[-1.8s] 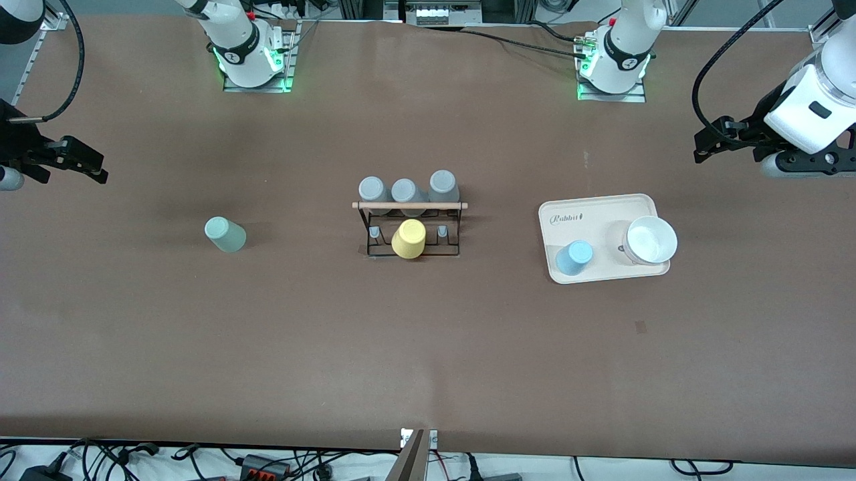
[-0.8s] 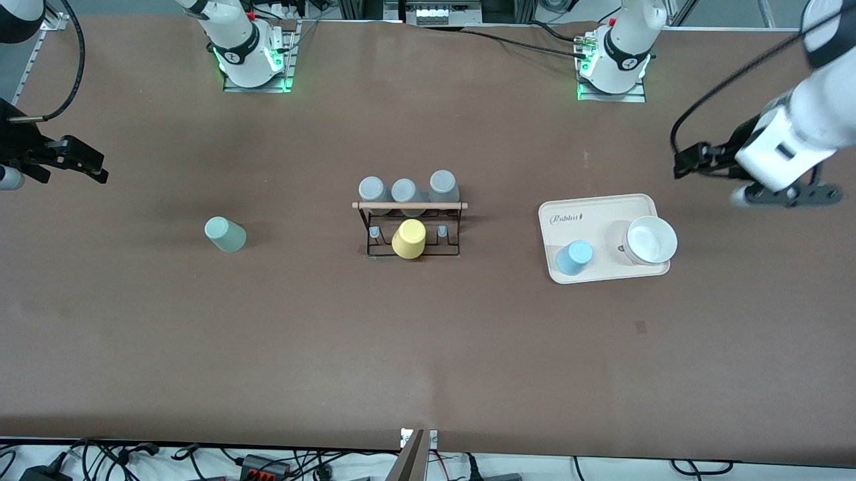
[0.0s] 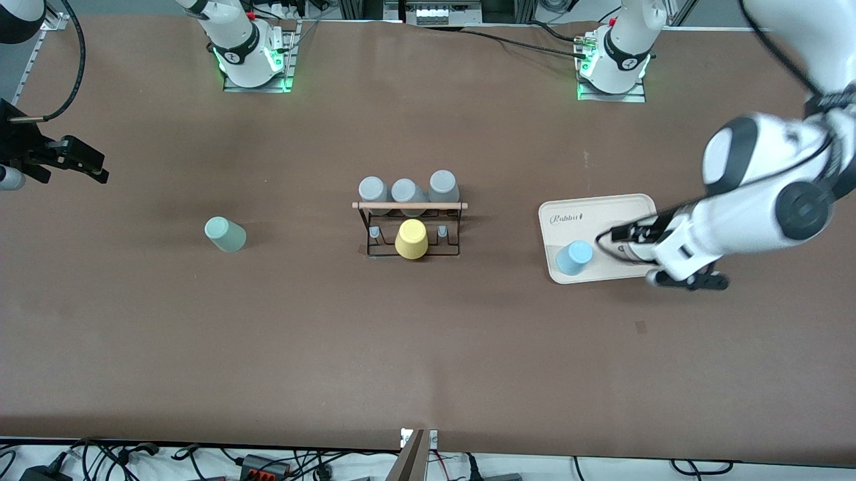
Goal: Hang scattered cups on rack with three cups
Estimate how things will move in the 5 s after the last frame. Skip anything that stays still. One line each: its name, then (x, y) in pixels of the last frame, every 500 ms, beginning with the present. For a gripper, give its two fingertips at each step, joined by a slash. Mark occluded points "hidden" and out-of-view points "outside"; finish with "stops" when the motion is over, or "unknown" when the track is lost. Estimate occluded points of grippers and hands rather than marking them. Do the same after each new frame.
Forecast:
light blue cup: (574, 258) (574, 258) (574, 258) (574, 258) (574, 259) (574, 265) (560, 255) (534, 245) (497, 244) (461, 242) (450, 238)
robot's left gripper: (614, 238)/(655, 241) (593, 253)/(631, 256) (570, 249)/(606, 253) (563, 247)/(598, 251) (565, 247)/(590, 249) (567, 251)/(591, 254) (563, 230)/(591, 237) (517, 218)/(547, 225) (469, 227)/(497, 229) (453, 222)/(480, 223) (446, 219)/(473, 221)

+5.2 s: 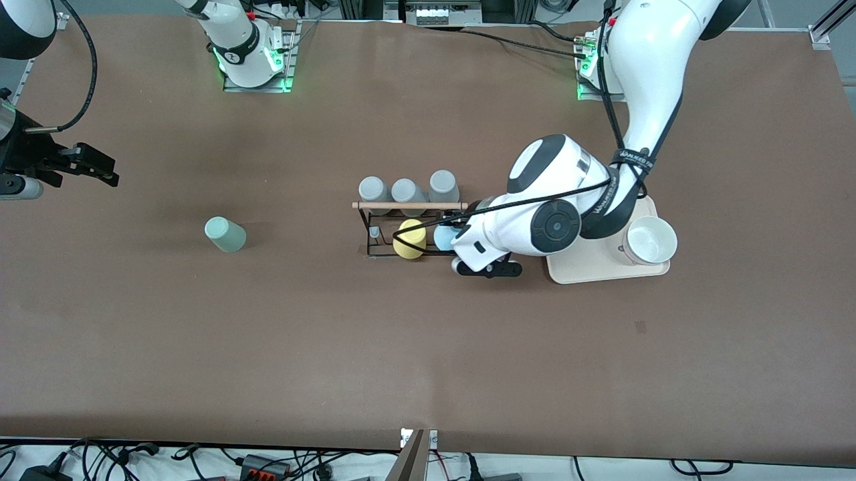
robot's left gripper: (443, 217)/(469, 219) (439, 216)/(466, 218) (453, 233)/(494, 239) (521, 227)/(565, 230) (624, 207)/(673, 201) (647, 207)/(697, 198) (658, 200)/(708, 191) (678, 204)/(725, 194) (677, 199)/(725, 193) stops
robot's right gripper: (62, 182)/(114, 182) (62, 182)/(114, 182) (62, 182)/(114, 182) (62, 182)/(113, 182) (65, 183)/(116, 182) (95, 197)/(142, 196) (138, 226)/(180, 224) (169, 239)/(208, 237) (198, 236)/(234, 235) (197, 235)/(233, 235) (205, 233)/(235, 233)

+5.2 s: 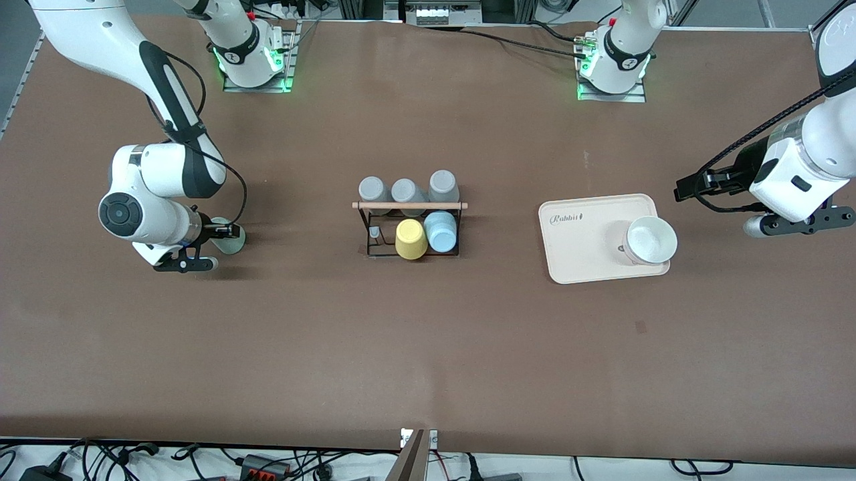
mint green cup: (226, 235) (227, 242) (286, 236) (342, 228) (366, 230) (373, 234) (380, 239) stops
robot's right gripper: (207, 234)/(232, 234) (205, 241)/(232, 239) (268, 231)/(297, 228) (324, 216)/(354, 217) (347, 219)/(376, 223) (356, 229)/(383, 233) (364, 233)/(391, 238) (364, 236)/(391, 240) (366, 237)/(392, 241) (362, 236)/(395, 242) (350, 239)/(390, 247)

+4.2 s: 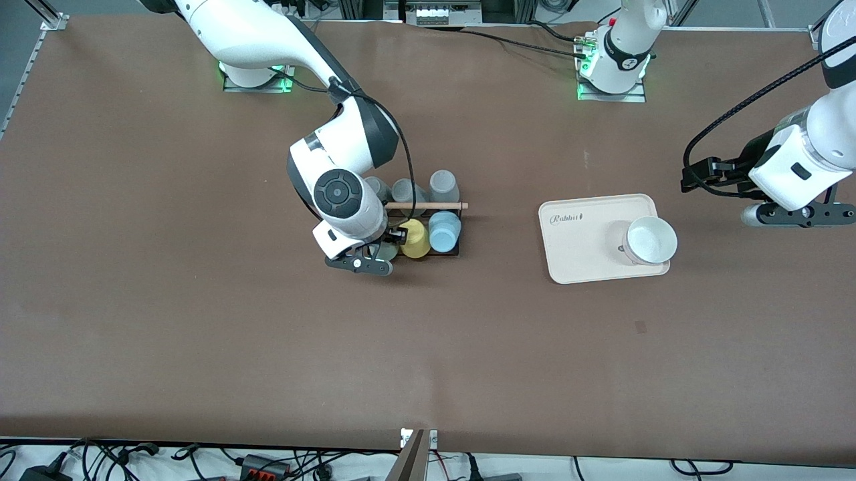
robot's right gripper: (366, 237)/(392, 241) (356, 238)/(394, 245) (341, 241)/(382, 249) (226, 262)/(270, 273) (107, 268)/(156, 272) (78, 245)/(131, 248) (50, 233)/(106, 233) (64, 197)/(118, 197) (67, 194)/(119, 195) (62, 186)/(114, 187) (62, 186)/(114, 187)

